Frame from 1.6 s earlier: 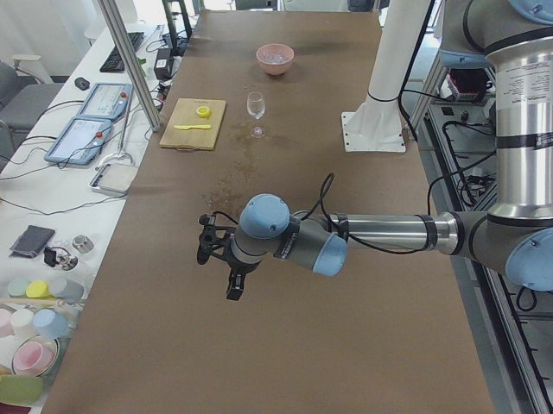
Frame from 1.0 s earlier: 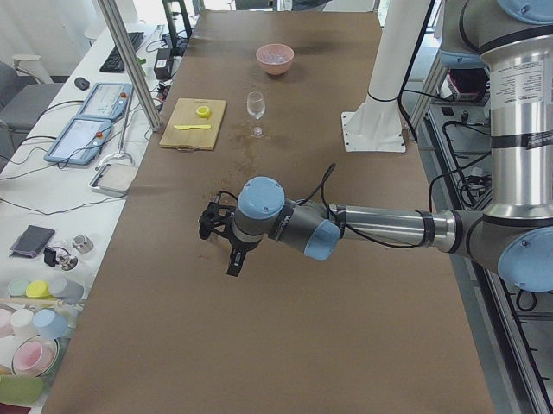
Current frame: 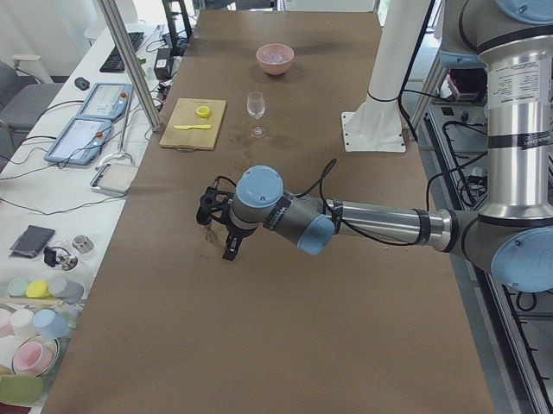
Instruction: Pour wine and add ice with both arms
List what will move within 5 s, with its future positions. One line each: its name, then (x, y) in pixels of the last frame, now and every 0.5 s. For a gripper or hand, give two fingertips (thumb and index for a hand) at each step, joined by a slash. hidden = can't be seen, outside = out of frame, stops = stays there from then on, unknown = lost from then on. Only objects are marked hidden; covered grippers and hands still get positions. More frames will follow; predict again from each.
robot's left gripper: (228, 253)/(237, 224) (229, 248)/(238, 225) (228, 247)/(237, 222) (218, 247)/(229, 223) (216, 245)/(225, 224) (219, 238)/(228, 219) (217, 238)/(225, 219) (209, 237)/(217, 218) (209, 237)/(217, 219) (207, 239)/(214, 221) (204, 239)/(209, 222)

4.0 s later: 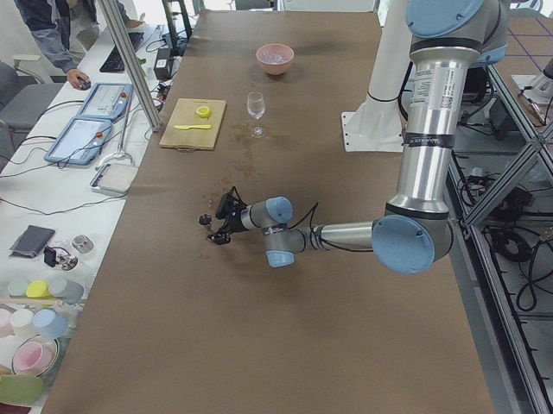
small metal jigger: (206, 228) (206, 228) (206, 228) (206, 228) (206, 228) (209, 214) (216, 181) (222, 148) (230, 126) (237, 113) (243, 104)
hand on the left: (86, 77)/(88, 83) (85, 72)/(88, 77) (84, 67)/(89, 72) (86, 61)/(91, 66) (102, 47)/(107, 52) (112, 38)/(117, 44) (112, 38)/(117, 44) (112, 37)/(117, 43) (106, 46)/(110, 52) (94, 63)/(98, 69) (86, 76)/(89, 82)
robot's left gripper: (209, 237)/(217, 219) (207, 239)/(214, 222) (204, 239)/(209, 222) (201, 234)/(205, 220) (201, 234)/(203, 227) (201, 224)/(203, 217) (201, 196)/(203, 189) (212, 147)/(215, 142) (226, 121)/(230, 119) (234, 106)/(238, 106) (237, 103)/(241, 105)

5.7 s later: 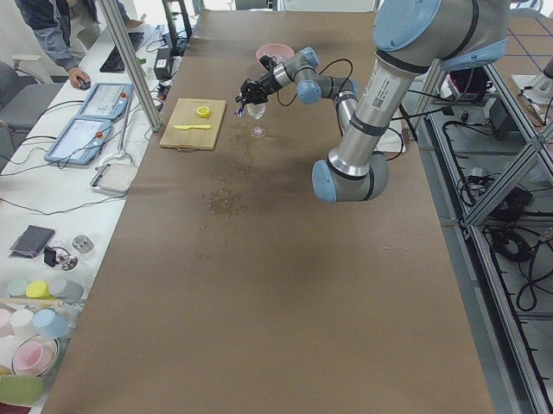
small metal jigger: (242, 104) (241, 103) (241, 101) (240, 100) (240, 99) (236, 123) (230, 157) (225, 191) (226, 208) (228, 221) (230, 234)
hand on the left: (86, 76)/(88, 82) (86, 76)/(89, 82) (89, 72)/(92, 78) (99, 57)/(103, 63) (109, 42)/(113, 48) (106, 41)/(109, 48) (98, 47)/(98, 54) (90, 52)/(87, 61) stops
robot's left gripper: (236, 102)/(240, 105) (236, 101)/(240, 105) (237, 99)/(241, 104) (238, 101)/(243, 106) (237, 95)/(242, 99) (228, 102)/(233, 103) (216, 143)/(220, 140) (218, 195)/(221, 190) (220, 228)/(223, 221) (220, 233)/(223, 226) (221, 239)/(225, 230)

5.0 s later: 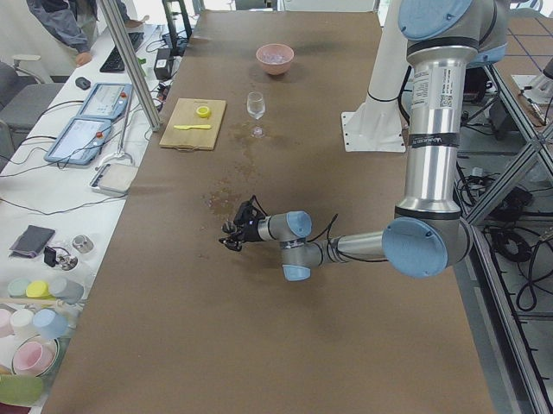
hand on the left: (90, 55)/(87, 62) (90, 55)/(87, 62) (90, 55)/(87, 62) (90, 55)/(87, 62) (90, 55)/(87, 62) (90, 55)/(87, 62) (90, 56)/(87, 62) (84, 56)/(84, 63) (73, 63)/(76, 70) (66, 74)/(69, 81) (61, 83)/(63, 89)
hand on the right: (134, 26)/(143, 22) (134, 25)/(143, 22) (134, 24)/(143, 22) (133, 24)/(141, 22) (133, 23)/(139, 23) (132, 22)/(137, 23) outside (105, 32)/(111, 34) outside outside outside
robot's left gripper: (220, 240)/(226, 229) (220, 242)/(231, 222) (227, 240)/(238, 220) (225, 230)/(234, 207) (229, 234)/(236, 208) stops
robot's right gripper: (268, 11)/(266, 7) (268, 11)/(265, 6) (268, 10)/(265, 6) (267, 10)/(265, 6) (269, 20)/(266, 14) (275, 36)/(274, 29) (276, 51)/(273, 43) (273, 62)/(272, 55) (275, 64)/(274, 57) (276, 64)/(275, 58) (277, 64)/(276, 61)

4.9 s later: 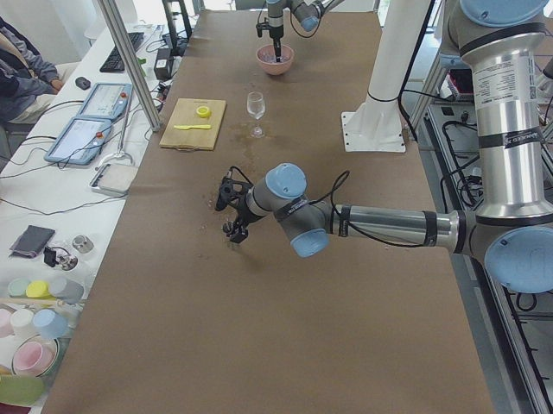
clear ice cube: (277, 60) (274, 57) (271, 54) (259, 68) (257, 80) (254, 93) (255, 102) (256, 110) stops
robot's left gripper: (229, 235)/(235, 208) (228, 233)/(234, 206) (227, 232)/(233, 205) (226, 235)/(233, 208) (229, 235)/(235, 208) (227, 232)/(233, 206) (225, 231)/(232, 205) (224, 233)/(229, 206) (218, 244)/(225, 217) (218, 273)/(230, 245) (229, 305)/(243, 277)
robot's right gripper: (277, 65)/(276, 60) (277, 63)/(277, 61) (270, 57)/(269, 55) (257, 72)/(258, 69) (248, 93)/(250, 90) (251, 98)/(253, 95) (252, 99)/(254, 96) (254, 91)/(259, 83) (260, 54)/(261, 47) (269, 31)/(266, 23) (275, 18)/(271, 11)

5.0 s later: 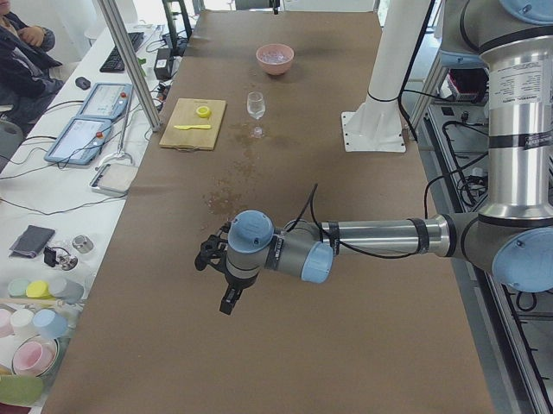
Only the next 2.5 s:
hand on the right: (24, 29)/(20, 35) (22, 30)/(18, 36) (23, 28)/(18, 35) (30, 27)/(25, 33) (71, 27)/(75, 32) (96, 28)/(104, 31)
robot's left gripper: (229, 307)/(244, 278) (235, 317)/(248, 287) (232, 315)/(244, 284) stops

